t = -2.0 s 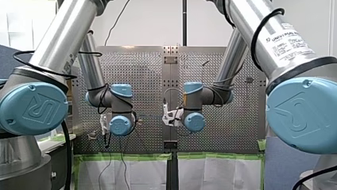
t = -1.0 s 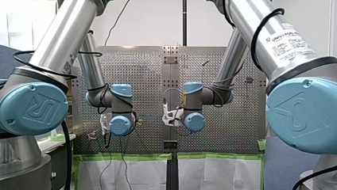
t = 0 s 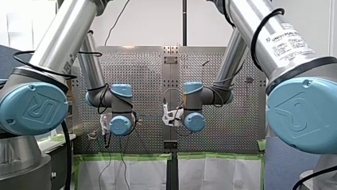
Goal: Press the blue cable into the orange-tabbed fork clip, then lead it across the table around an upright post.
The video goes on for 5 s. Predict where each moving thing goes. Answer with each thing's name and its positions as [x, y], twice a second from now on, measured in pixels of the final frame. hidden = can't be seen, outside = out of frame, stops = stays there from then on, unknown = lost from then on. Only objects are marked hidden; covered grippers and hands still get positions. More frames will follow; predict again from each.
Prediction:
blue cable: [121, 147] [121, 147] [121, 147] [120, 148] [119, 149] [119, 150] [119, 149] [119, 149] [118, 152] [114, 154] [112, 156]
robot's left gripper: [132, 116] [132, 116] [132, 116] [133, 116] [133, 117] [133, 120] [134, 119] [134, 114] [130, 120] [125, 127] [121, 134]
robot's right gripper: [181, 112] [181, 112] [181, 112] [179, 120] [179, 122] [179, 122] [180, 123] [175, 124] [172, 125] [169, 123] [166, 125]

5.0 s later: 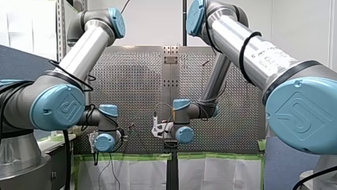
robot's left gripper: [121, 134] [114, 130] [116, 129] [118, 132] [120, 133] [120, 131] [120, 131] [119, 129] [119, 127] [115, 130] [116, 136]
robot's right gripper: [166, 125] [163, 127] [164, 125] [166, 127] [168, 126] [168, 126] [171, 126] [172, 124] [175, 122] stops

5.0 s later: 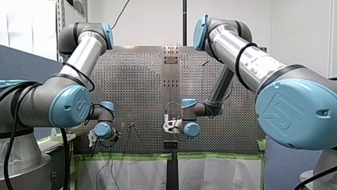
blue cable: [111, 153] [112, 152] [124, 152] stops
robot's left gripper: [116, 136] [117, 132] [121, 134] [124, 130] [125, 129] [125, 129] [128, 130] [132, 129] [141, 123] [140, 127] [137, 127]

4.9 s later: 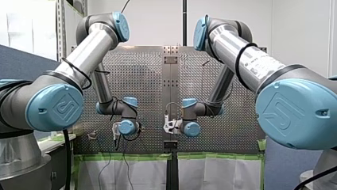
blue cable: [124, 150] [124, 150] [124, 149] [126, 147] [127, 142] [128, 135] [130, 128] [133, 122] [133, 120] stops
robot's left gripper: [138, 127] [137, 126] [138, 126] [138, 123] [143, 113] [149, 93] [154, 74] [156, 68] [160, 63] [164, 55] [167, 51]
robot's right gripper: [176, 123] [176, 123] [176, 123] [178, 120] [179, 108] [181, 94] [181, 74] [185, 56] [192, 45] [198, 47] [200, 48]

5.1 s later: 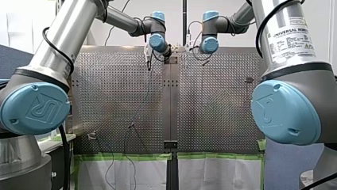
blue cable: [134, 118] [135, 117] [136, 117] [140, 114] [141, 114] [144, 114] [145, 114] [147, 113] [149, 111] [152, 109] [154, 106]
robot's left gripper: [168, 52] [173, 49] [178, 51] [186, 54] [190, 58] [191, 66] [191, 72] stops
robot's right gripper: [201, 48] [208, 47] [221, 45] [224, 47] [226, 50] [229, 53] [230, 62] [233, 73] [232, 78] [232, 88] [233, 96]

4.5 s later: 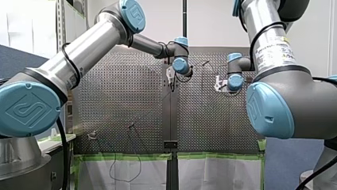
blue cable: [152, 109] [154, 106] [157, 104] [160, 101] [163, 101] [167, 101] [170, 102] stops
robot's right gripper: [232, 88] [233, 96] [237, 107] [240, 115] [246, 122] [251, 127] [255, 130] stops

